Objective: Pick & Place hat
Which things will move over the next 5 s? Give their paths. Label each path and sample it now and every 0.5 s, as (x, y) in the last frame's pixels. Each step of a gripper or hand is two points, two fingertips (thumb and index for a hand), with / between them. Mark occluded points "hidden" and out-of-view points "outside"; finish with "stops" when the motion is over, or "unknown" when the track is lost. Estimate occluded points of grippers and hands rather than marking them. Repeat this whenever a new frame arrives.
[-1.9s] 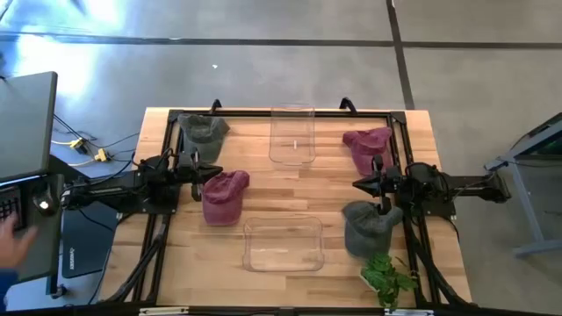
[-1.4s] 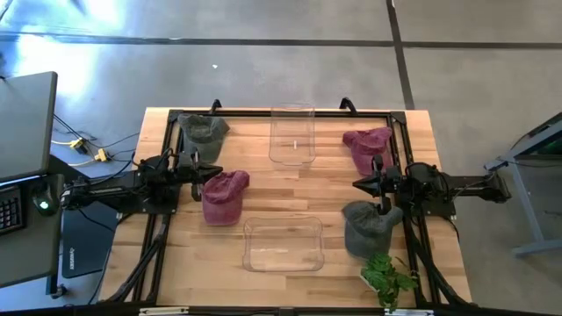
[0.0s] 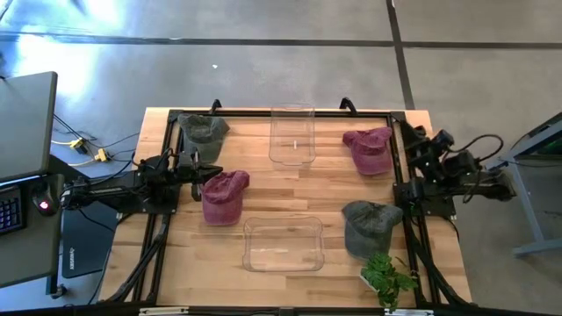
maroon baseball cap: (369, 150) (369, 150) (369, 150) (369, 150) (369, 150) (369, 150) (368, 130) (364, 110) (354, 141) (356, 154) (358, 151)
robot's right gripper: (400, 120)/(400, 119) (382, 110)/(383, 110) (355, 122)/(356, 122) (364, 129)/(372, 125) (371, 131)/(380, 125) (374, 136)/(378, 133) (370, 122)/(371, 121) (364, 97)/(364, 96) (349, 149)/(350, 148) (350, 171)/(351, 158) (347, 174)/(350, 163)

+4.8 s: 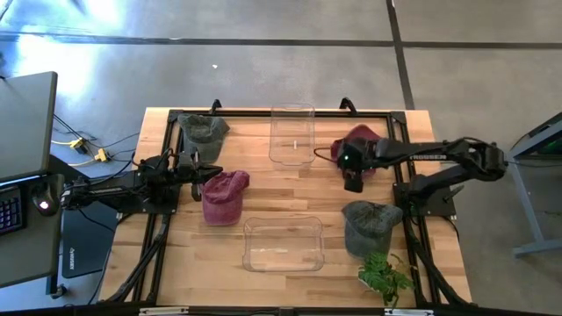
maroon baseball cap: (357, 151) (359, 151) (344, 162) (316, 139) (295, 110) (294, 114) stops
human hand: outside outside outside outside outside outside (330, 297)/(320, 284) (330, 299)/(318, 284) (342, 297)/(334, 275) outside outside
robot's left gripper: (223, 169)/(223, 169) (223, 170)/(223, 170) (223, 170)/(223, 170) (223, 170)/(223, 170) (223, 170)/(223, 170) (223, 170)/(223, 170) (223, 170)/(223, 170) (223, 170)/(223, 170) (223, 170)/(223, 170) (221, 168)/(221, 168) (212, 134)/(212, 134)
robot's right gripper: (345, 174)/(348, 161) (349, 174)/(351, 170) (343, 152)/(343, 152) (329, 124)/(329, 124) (301, 87)/(301, 87) (293, 101)/(293, 101) (294, 108)/(293, 108) (288, 105)/(288, 104) (300, 99)/(299, 96) (294, 91)/(300, 83) (280, 143)/(282, 137)

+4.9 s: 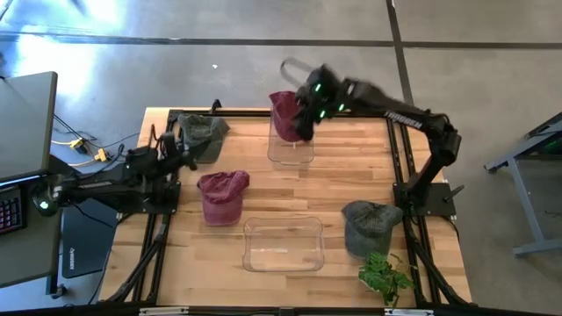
dark gray baseball cap: (203, 137) (203, 137) (203, 137) (203, 137) (203, 137) (203, 138) (206, 145) (228, 117) (253, 116) (269, 129) (269, 130)
robot's left gripper: (210, 138)/(210, 138) (209, 121)/(209, 121) (197, 112)/(202, 115) (193, 108)/(201, 112) (192, 112)/(198, 115) (192, 112)/(197, 116) (202, 122)/(202, 122) (221, 106)/(221, 106) (249, 103)/(249, 103) (264, 109)/(264, 109) (266, 108)/(266, 108)
robot's right gripper: (286, 130)/(289, 123) (291, 133)/(292, 129) (332, 128)/(333, 124) (335, 131)/(335, 128) (336, 126)/(336, 125) (337, 124)/(337, 123) (335, 128)/(335, 128) (333, 123)/(333, 123) (298, 108)/(299, 102) (278, 121)/(282, 111) (270, 124)/(270, 122)

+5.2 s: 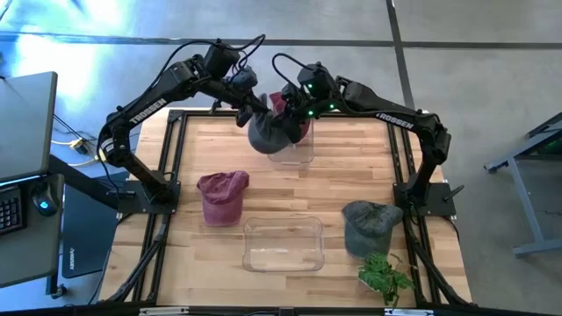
dark gray baseball cap: (270, 128) (273, 132) (292, 163) (300, 193) (315, 214) (311, 227) (306, 240) stops
robot's left gripper: (267, 109)/(267, 109) (241, 105)/(242, 107) (224, 96)/(227, 100) (227, 99)/(229, 103) (231, 105)/(232, 108) (234, 108)/(234, 112) (235, 111)/(236, 115) (235, 132)/(235, 136) (219, 137)/(220, 141) (214, 136)/(216, 140) (214, 167)/(216, 170)
robot's right gripper: (270, 125)/(270, 125) (281, 134)/(281, 134) (291, 140)/(291, 140) (293, 184)/(293, 184) (307, 221)/(307, 221) (314, 232)/(314, 232) (299, 251)/(304, 249) (277, 220)/(285, 217) (303, 228)/(304, 228) (317, 204)/(318, 203) (323, 153)/(323, 152)

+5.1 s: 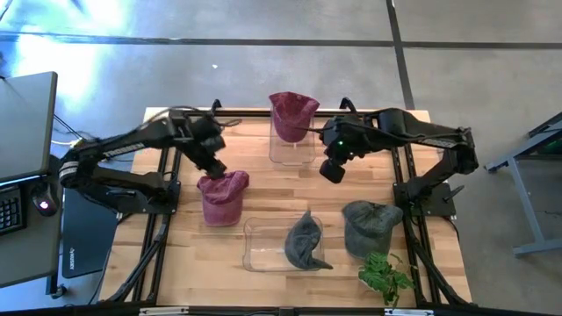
maroon baseball cap: (223, 197) (223, 197) (223, 197) (227, 198) (246, 159) (249, 179) (253, 173) (257, 172) (269, 165) (280, 158) (284, 160)
robot's left gripper: (221, 173)/(224, 176) (227, 164)/(231, 173) (228, 171)/(229, 177) (227, 173)/(227, 174) (234, 165)/(234, 165) (241, 164)/(241, 164) (243, 162)/(243, 162) (246, 162)/(246, 162) (250, 151)/(250, 154) (248, 137)/(250, 146) (271, 139)/(273, 148)
robot's right gripper: (325, 154)/(325, 153) (329, 154)/(329, 153) (324, 159)/(325, 158) (321, 162)/(321, 161) (298, 156)/(298, 154) (263, 167)/(261, 154) (257, 162)/(255, 147) (254, 170)/(250, 156) (259, 174)/(258, 173) (274, 149)/(274, 149) (276, 146)/(276, 146)

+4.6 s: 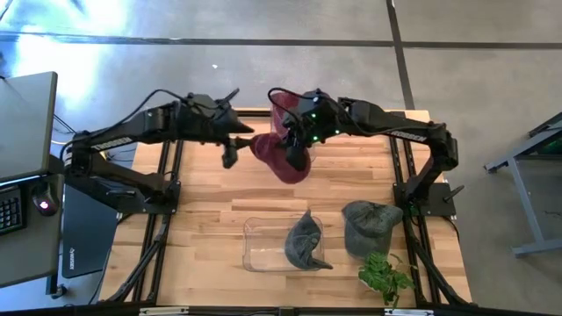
maroon baseball cap: (283, 156) (284, 161) (281, 165) (277, 167) (275, 161) (274, 162) (267, 163) (270, 167) (272, 165) (273, 161) (278, 169)
robot's left gripper: (254, 132)/(256, 141) (272, 141)/(274, 148) (269, 148)/(269, 148) (269, 149)/(269, 149) (268, 146)/(268, 146) (264, 145)/(264, 145) (263, 144)/(263, 144) (260, 146)/(260, 146) (260, 145)/(260, 145) (265, 143)/(265, 144) (261, 139)/(261, 143)
robot's right gripper: (275, 147)/(275, 146) (276, 147)/(276, 146) (290, 151)/(290, 147) (279, 159)/(277, 147) (282, 160)/(282, 160) (292, 148)/(292, 144) (284, 163)/(282, 154) (300, 172)/(300, 172) (294, 146)/(292, 136) (271, 149)/(273, 142) (273, 159)/(273, 159)

